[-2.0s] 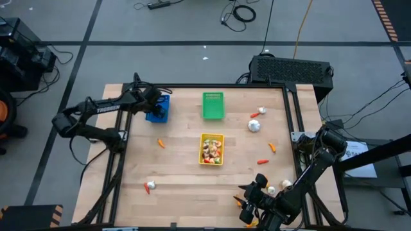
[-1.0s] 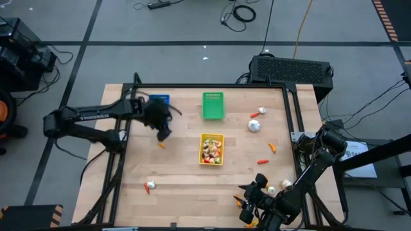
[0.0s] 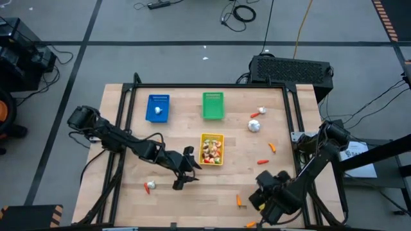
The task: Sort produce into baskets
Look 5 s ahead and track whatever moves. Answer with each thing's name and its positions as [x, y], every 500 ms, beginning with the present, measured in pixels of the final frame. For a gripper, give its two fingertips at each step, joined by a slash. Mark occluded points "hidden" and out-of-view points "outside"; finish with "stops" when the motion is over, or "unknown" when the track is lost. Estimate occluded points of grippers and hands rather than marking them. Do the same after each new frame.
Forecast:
small white garlic bulb: hidden hidden hidden hidden hidden [218, 189] [214, 186] [212, 184] [211, 181] stops
robot's left gripper: [202, 169]/[199, 180] [201, 169]/[198, 179] [201, 169]/[198, 179] [201, 169]/[198, 179] [207, 174]/[203, 185] [213, 184]/[207, 195] [217, 177]/[211, 193] [217, 175]/[211, 191] [216, 176]/[212, 188] [216, 178]/[213, 186] [214, 175]/[212, 182]
robot's right gripper: [260, 189]/[267, 183] [270, 191]/[277, 188] [271, 191]/[276, 188] [272, 190]/[273, 190] [244, 187]/[244, 187] [220, 191]/[220, 191] [217, 187]/[217, 187] [214, 182]/[214, 182] [214, 181]/[214, 181] [214, 180]/[214, 180] [213, 183]/[216, 177]

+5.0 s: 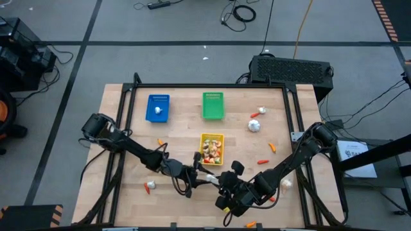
small white garlic bulb: [210, 178] hidden hidden hidden hidden hidden hidden [159, 116] stops
robot's left gripper: [214, 175]/[212, 182] [185, 139]/[185, 145] [158, 109]/[162, 114] [155, 104]/[160, 108] [154, 103]/[161, 109] [162, 116]/[168, 123] [186, 128]/[189, 137] [191, 143]/[192, 154] [192, 157]/[190, 169] stops
robot's right gripper: [213, 183]/[216, 177] [214, 184]/[218, 175] [214, 184]/[218, 174] [217, 186]/[220, 177] [217, 186]/[220, 177] [217, 186]/[220, 177] [218, 185]/[221, 176] [234, 141]/[241, 135] [258, 105]/[265, 102] [260, 111]/[266, 109] [259, 109]/[264, 108]

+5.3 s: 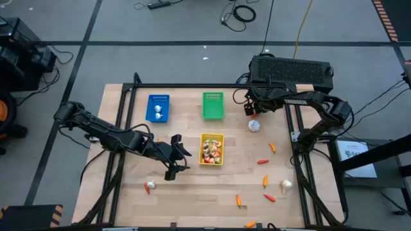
robot's left gripper: [192, 156]/[190, 168] [192, 156]/[190, 168] [192, 156]/[190, 168] [191, 156]/[190, 168] [192, 155]/[190, 167] [191, 151]/[190, 163] [185, 139]/[186, 150] [191, 138]/[193, 151] [197, 137]/[201, 155] [198, 139]/[200, 152] [198, 142]/[200, 149]
robot's right gripper: [260, 108]/[262, 108] [257, 104]/[258, 104] [255, 103]/[262, 101] [256, 104]/[262, 103] [259, 103]/[259, 103] [249, 103]/[249, 103] [212, 123]/[212, 123] [197, 141]/[197, 141] stops

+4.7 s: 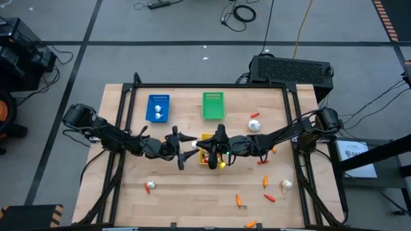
small white garlic bulb: [195, 144] [195, 144] [175, 128] hidden hidden hidden hidden [161, 116] stops
robot's left gripper: [198, 139]/[200, 151] [199, 143]/[200, 148] [179, 128]/[182, 133] [159, 107]/[163, 110] [158, 105]/[164, 108] [169, 108]/[174, 112] [186, 132]/[186, 139] [170, 173]/[167, 182] [154, 178]/[153, 187] [152, 177]/[151, 186] [150, 177]/[150, 186]
robot's right gripper: [197, 143]/[197, 142] [197, 143]/[198, 141] [208, 163]/[210, 155] [214, 183]/[215, 174] [215, 184]/[216, 175] [213, 186]/[214, 177] [225, 194]/[227, 185] [230, 192]/[233, 183] [229, 189]/[232, 180] stops

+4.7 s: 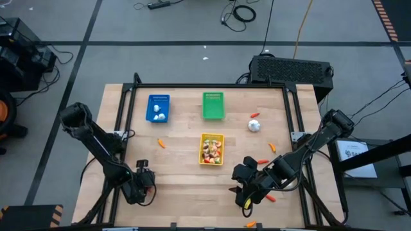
small white garlic bulb: hidden hidden [159, 171] [168, 131] hidden hidden hidden hidden [164, 104] stops
robot's left gripper: [152, 179]/[151, 187] [150, 177]/[150, 185] [154, 174]/[154, 180] [169, 129]/[171, 135] [161, 105]/[164, 108] [158, 103]/[164, 107] [166, 110]/[170, 115] [190, 142]/[189, 150] [192, 150]/[191, 160] stops
robot's right gripper: [229, 189]/[232, 179] [229, 189]/[232, 179] [229, 189]/[232, 179] [227, 184]/[229, 174] [226, 187]/[228, 177] [227, 186]/[229, 176] [230, 185]/[232, 176] [264, 183]/[269, 175] [284, 182]/[290, 175] [282, 188]/[290, 179] [285, 190]/[293, 179]

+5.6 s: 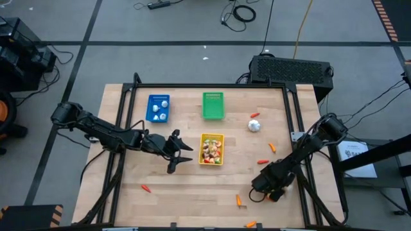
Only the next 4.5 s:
cream garlic bulb with stem: hidden hidden [198, 124] [184, 108] [165, 106] [158, 108] [160, 110] [159, 113] stops
robot's left gripper: [193, 151]/[193, 160] [193, 153]/[192, 162] [181, 141]/[183, 150] [162, 137]/[166, 144] [159, 139]/[162, 147] [157, 141]/[160, 149] [156, 141]/[160, 149] [157, 141]/[160, 149] [157, 138]/[160, 146] [163, 132]/[166, 140]
robot's right gripper: [286, 191]/[291, 184] [271, 185]/[275, 179] [213, 152]/[216, 145] [180, 107]/[183, 102] [161, 107]/[164, 103] [157, 108]/[162, 104] [159, 112]/[165, 105] [175, 109]/[180, 100] [227, 118]/[232, 107] [242, 131]/[248, 123]

